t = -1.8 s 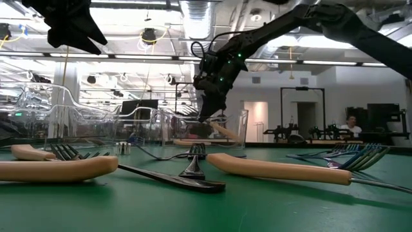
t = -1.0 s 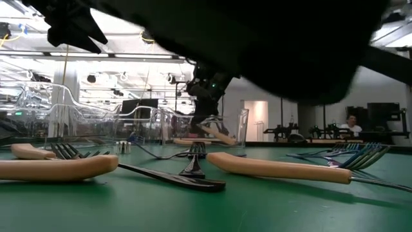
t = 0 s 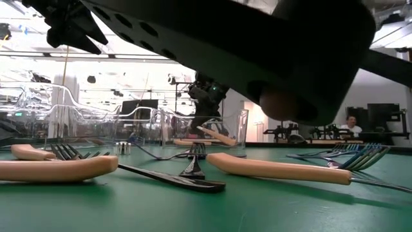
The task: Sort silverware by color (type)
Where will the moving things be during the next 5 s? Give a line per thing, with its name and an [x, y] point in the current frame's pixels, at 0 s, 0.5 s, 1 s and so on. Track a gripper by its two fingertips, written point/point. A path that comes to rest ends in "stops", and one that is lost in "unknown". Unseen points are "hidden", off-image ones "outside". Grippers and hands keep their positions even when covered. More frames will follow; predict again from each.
beige-handled fork: [210, 132] [207, 139] stops
silver fork: [185, 155] [185, 155] [185, 155] [185, 155] [185, 155] [185, 155] [185, 155] [185, 155] [185, 155] [186, 154] [194, 132]
robot's left gripper: [101, 54]/[107, 45] [101, 54]/[107, 45] [101, 54]/[108, 44] [101, 53]/[108, 44] [103, 42]/[99, 24] [102, 48]/[87, 29] [142, 64]/[141, 54] [179, 92]/[192, 82] [193, 121]/[209, 118] [189, 153]/[204, 153] [198, 151]/[199, 151]
robot's right gripper: [191, 128]/[192, 128] [189, 121]/[191, 122] [196, 69]/[197, 72] [229, 12]/[230, 15] outside outside outside stops

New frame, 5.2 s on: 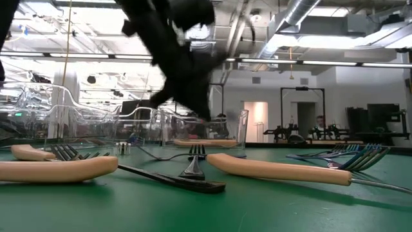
robot's left gripper: [212, 120]/[212, 120] [193, 0]/outside outside outside outside outside outside outside outside outside outside

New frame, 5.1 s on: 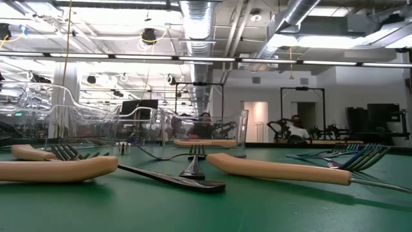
silver fork: hidden hidden hidden [73, 37] [74, 69] [76, 97] [80, 111] [82, 114] [82, 121] [81, 130] [81, 140]
robot's right gripper: outside outside outside [97, 15]/[97, 15] [96, 59]/[96, 59] [97, 81]/[97, 81] [99, 90]/[99, 90] [91, 82]/[99, 90] [91, 82]/[103, 94] [96, 93]/[108, 100] [107, 71]/[117, 74]

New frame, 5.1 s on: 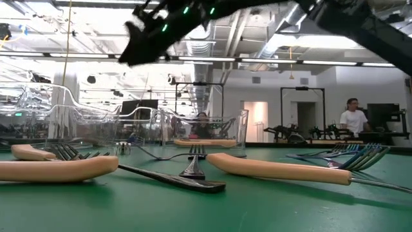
robot's left gripper: outside outside outside outside outside [160, 20]/[153, 7] [144, 95]/[131, 93] [141, 127]/[126, 129] [141, 128]/[126, 130] [161, 114]/[152, 117] [183, 10]/[183, 4]
robot's right gripper: [119, 61]/[129, 65] outside outside outside [297, 10]/[298, 22] [285, 26]/[286, 37] [279, 35]/[280, 45] [279, 34]/[280, 44] [279, 34]/[280, 44] [277, 33]/[279, 43] [236, 41]/[242, 52]

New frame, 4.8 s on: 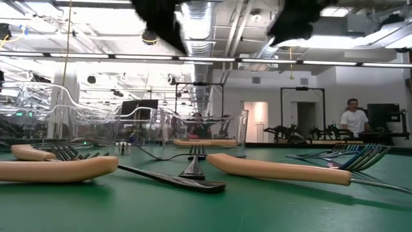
beige-handled fork: [122, 148] [122, 148] [122, 148] [122, 148] [122, 148] [122, 148] [132, 149] [134, 147] [151, 95] [175, 39] [207, 21]
robot's left gripper: [186, 56]/[184, 54] outside outside outside outside outside outside outside outside outside outside
robot's right gripper: [265, 38]/[268, 48] [200, 60]/[209, 71] [113, 59]/[130, 71] [113, 118]/[130, 120] [112, 115]/[134, 121] [116, 129]/[139, 132] [130, 155]/[153, 155] [140, 161]/[142, 162] [144, 121]/[144, 121] [181, 38]/[182, 38] [222, 26]/[222, 26]

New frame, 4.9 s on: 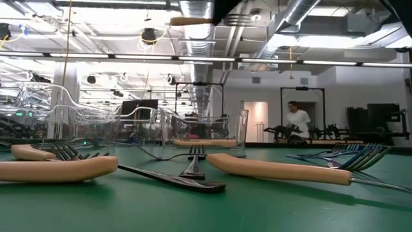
beige-handled fork: [207, 21] hidden hidden [235, 33] [210, 91] [209, 115] [209, 123] [207, 131] [205, 140] stops
robot's left gripper: outside outside outside outside outside outside outside outside outside outside [160, 11]/outside
robot's right gripper: [217, 26]/[218, 26] [235, 21]/[235, 21] [264, 0]/[264, 0] [237, 39]/[238, 39] [217, 98]/[217, 98] [214, 123]/[214, 123] [215, 129]/[215, 129] [214, 128]/[215, 129] [219, 65]/[219, 69] [259, 13]/[257, 22] outside

